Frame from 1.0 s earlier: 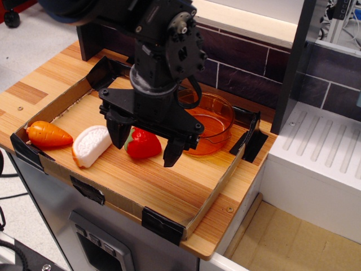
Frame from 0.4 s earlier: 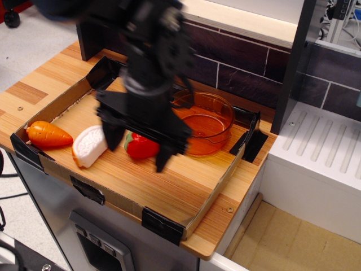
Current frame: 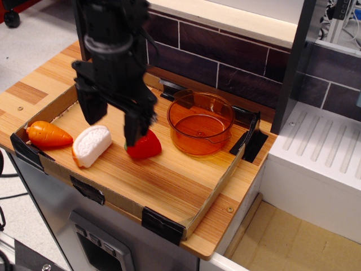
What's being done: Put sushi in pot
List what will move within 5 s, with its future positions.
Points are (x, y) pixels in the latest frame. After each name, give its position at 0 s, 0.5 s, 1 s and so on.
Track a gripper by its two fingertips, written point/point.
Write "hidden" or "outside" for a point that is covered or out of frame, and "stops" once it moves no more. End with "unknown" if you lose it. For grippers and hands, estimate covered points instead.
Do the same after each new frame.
white and orange salmon sushi: (91, 146) (91, 146) (91, 146) (91, 146) (91, 147) (89, 149) (86, 106) (97, 68) (168, 97) (202, 107) (209, 111)
black robot gripper: (92, 124)/(131, 145) (81, 116)/(113, 138) (83, 121)/(111, 144) (81, 126)/(107, 149) (80, 132)/(104, 154) (82, 137)/(101, 156) (75, 94)/(100, 112) (83, 57)/(113, 73) (153, 93)/(186, 104) (186, 104)/(218, 114) (192, 106)/(222, 117)

